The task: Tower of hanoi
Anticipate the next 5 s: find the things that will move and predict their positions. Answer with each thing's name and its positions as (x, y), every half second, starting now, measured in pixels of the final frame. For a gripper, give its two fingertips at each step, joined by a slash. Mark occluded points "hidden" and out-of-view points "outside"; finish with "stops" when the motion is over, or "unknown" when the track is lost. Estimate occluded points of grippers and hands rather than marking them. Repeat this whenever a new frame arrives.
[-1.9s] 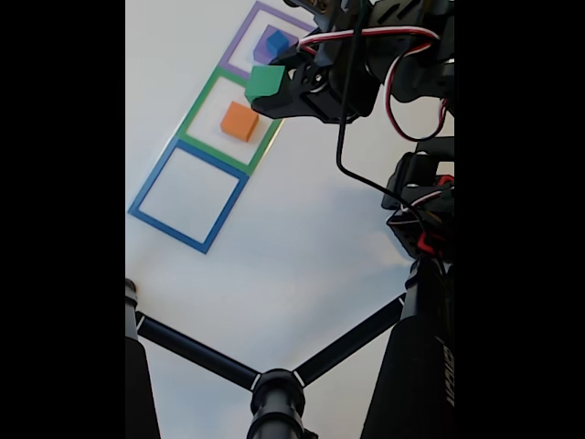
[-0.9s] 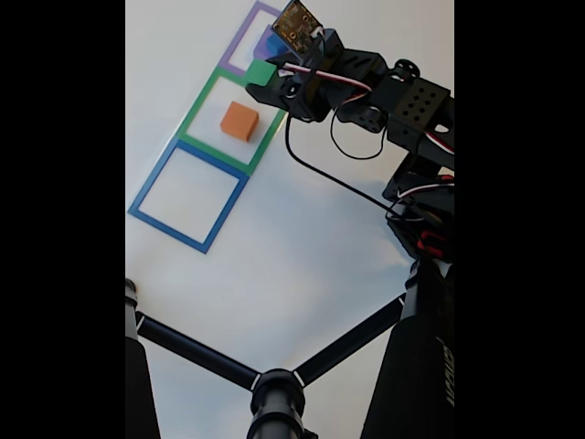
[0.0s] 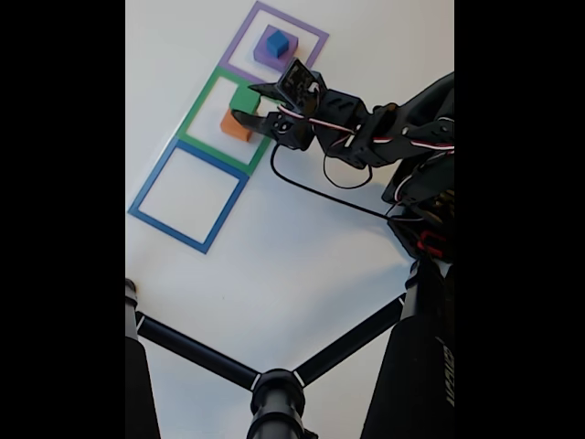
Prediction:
green cube: (245, 102) (241, 108) (241, 111) stops
black robot gripper: (249, 87)/(232, 112) (245, 92)/(229, 119) (245, 96)/(229, 122) (241, 95)/(225, 124) (244, 76)/(227, 106) (289, 39)/(280, 56) (341, 21)/(332, 33) (343, 10)/(318, 33) (310, 18)/(274, 49) (296, 22)/(258, 54) (291, 26)/(258, 54)

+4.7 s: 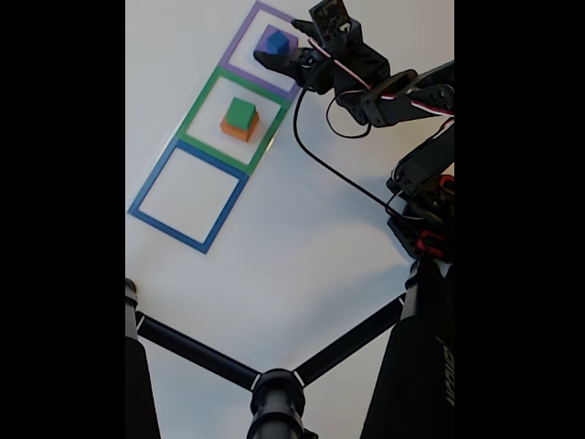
small blue cube: (277, 44) (277, 44) (277, 44) (278, 43) (275, 39) (272, 34) (284, 46) (303, 68) (250, 94) (231, 102) (233, 102)
black robot gripper: (292, 23)/(255, 55) (291, 27)/(259, 54) (289, 32)/(263, 53) (287, 36)/(269, 51) (285, 29)/(267, 48) (283, 23)/(264, 45) (295, 31)/(278, 59) (312, 50)/(296, 83) (256, 79)/(245, 104) (238, 89)/(227, 112) (240, 90)/(227, 111)

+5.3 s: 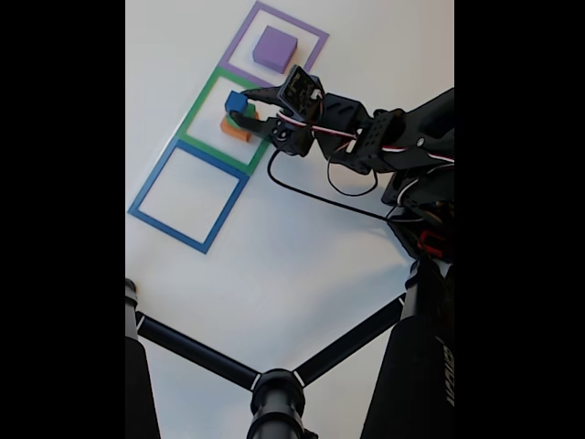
black robot gripper: (242, 92)/(230, 113) (245, 93)/(233, 114) (245, 91)/(224, 129) (270, 52)/(256, 76) (302, 18)/(294, 28) (362, 0)/(352, 1) (338, 0)/(327, 5) (323, 7)/(274, 43) (320, 14)/(267, 59) (315, 17)/(261, 68) (308, 18)/(256, 67)

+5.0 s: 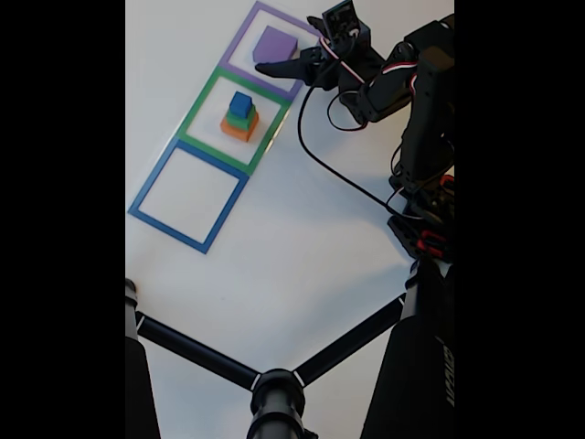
large purple cube: (275, 49) (275, 49) (275, 49) (275, 49) (271, 45) (267, 40) (266, 12) (271, 21) (277, 63) (280, 115) (214, 154)
black robot gripper: (308, 18)/(256, 67) (301, 32)/(252, 80) (298, 33)/(253, 73) (293, 36)/(256, 66) (292, 37)/(260, 62) (286, 32)/(255, 58) (290, 9)/(258, 30) (299, 7)/(264, 46) (303, 32)/(273, 93) (297, 82)/(282, 147) (226, 127)/(216, 178)

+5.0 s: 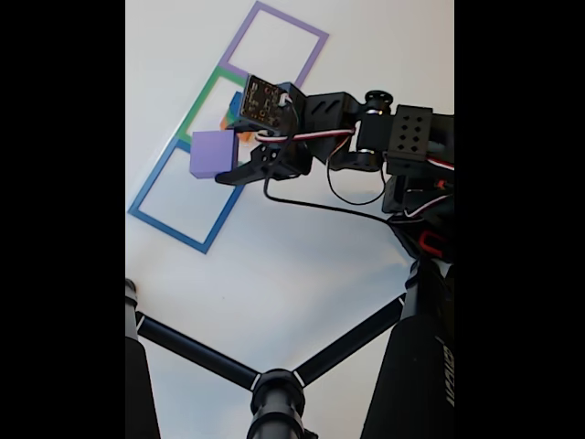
large purple cube: (214, 154) (190, 177) (188, 185) (190, 191) (195, 193) stops
black robot gripper: (226, 127)/(216, 178) (203, 152)/(194, 201) (198, 162)/(191, 207) (197, 168)/(192, 213) (200, 169)/(196, 214) (190, 162)/(186, 215) (183, 152)/(179, 202) (221, 110)/(217, 128) (314, 64)/(307, 82) (298, 62)/(276, 103) (277, 63)/(247, 115)

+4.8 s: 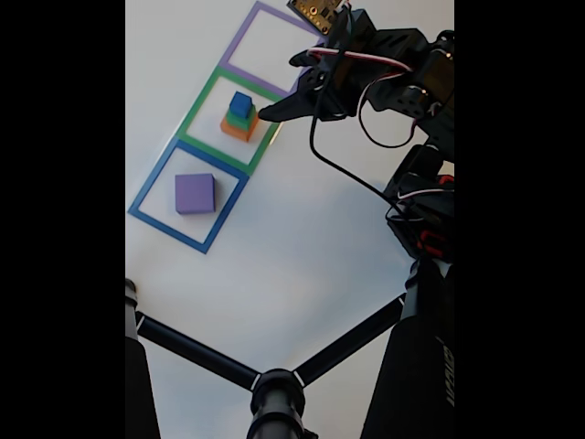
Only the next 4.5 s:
small blue cube: (240, 104) (240, 104) (240, 104) (240, 104) (240, 104) (240, 104) (242, 102) (230, 82) (257, 83) (280, 104)
black robot gripper: (290, 61)/(260, 114) (262, 66)/(232, 116) (252, 74)/(224, 123) (248, 82)/(224, 126) (245, 87)/(224, 124) (244, 89)/(229, 112) (244, 88)/(232, 108) (232, 69)/(219, 92) (258, 68)/(246, 97) (280, 88)/(269, 122)

